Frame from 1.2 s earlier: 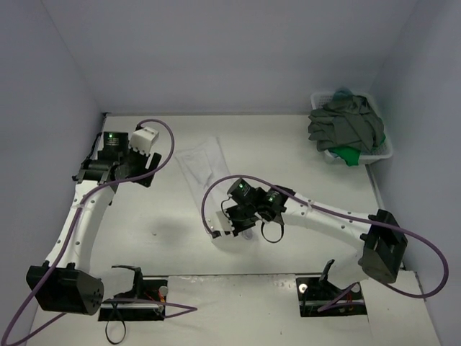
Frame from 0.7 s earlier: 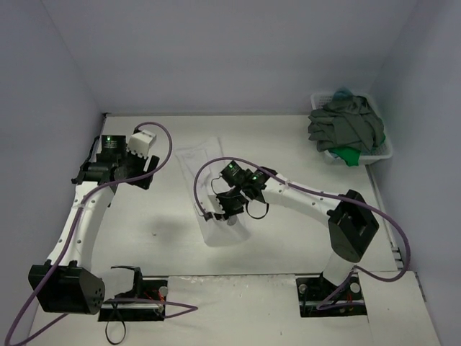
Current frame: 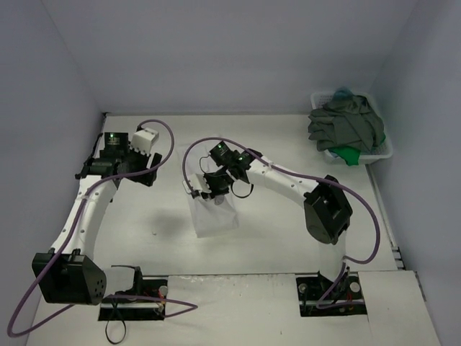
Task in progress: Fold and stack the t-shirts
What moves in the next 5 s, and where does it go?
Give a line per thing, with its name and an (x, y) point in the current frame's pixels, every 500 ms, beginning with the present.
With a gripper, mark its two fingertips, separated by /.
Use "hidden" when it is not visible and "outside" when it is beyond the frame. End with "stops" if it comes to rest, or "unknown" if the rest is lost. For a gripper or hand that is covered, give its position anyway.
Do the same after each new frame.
white t-shirt: (207, 187) (207, 183) (205, 179) (203, 175) (201, 170) (200, 166) (197, 162) stops
robot's left gripper: (137, 170)/(154, 177) (141, 175)/(157, 182) (144, 176)/(160, 182) (145, 178)/(161, 184) (146, 177)/(161, 184) (147, 179)/(162, 185) (148, 180)/(164, 186) (149, 180)/(164, 186) (148, 180)/(163, 186) (146, 180)/(161, 186) (143, 180)/(159, 184)
robot's right gripper: (207, 200)/(207, 198) (202, 196)/(201, 195) (200, 188)/(200, 186) (199, 177)/(199, 175) (201, 177)/(200, 173) (198, 172)/(198, 166) (195, 160)/(196, 154) (197, 155)/(199, 149) (200, 160)/(200, 158) (208, 172)/(209, 170) (209, 164)/(210, 160)

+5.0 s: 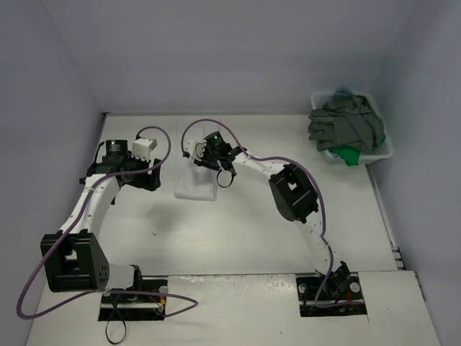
white t-shirt: (197, 160) (199, 157) (199, 155) (199, 154) (199, 154) (199, 154) (199, 153) (200, 151) (205, 165) (210, 186) (212, 201)
robot's left gripper: (143, 180)/(159, 185) (142, 179)/(158, 183) (138, 176)/(154, 181) (124, 175)/(142, 178) (122, 175)/(139, 177) (120, 175)/(138, 176) (121, 176)/(138, 177) (120, 175)/(137, 176) (119, 176)/(136, 176) stops
robot's right gripper: (208, 164)/(210, 161) (211, 160)/(213, 156) (209, 155)/(212, 150) (204, 186)/(209, 171) (206, 205)/(209, 189) (202, 201)/(205, 185) (194, 192)/(197, 176) (198, 188)/(198, 188) (213, 202)/(213, 202) (215, 218)/(215, 218) (219, 235)/(219, 235)

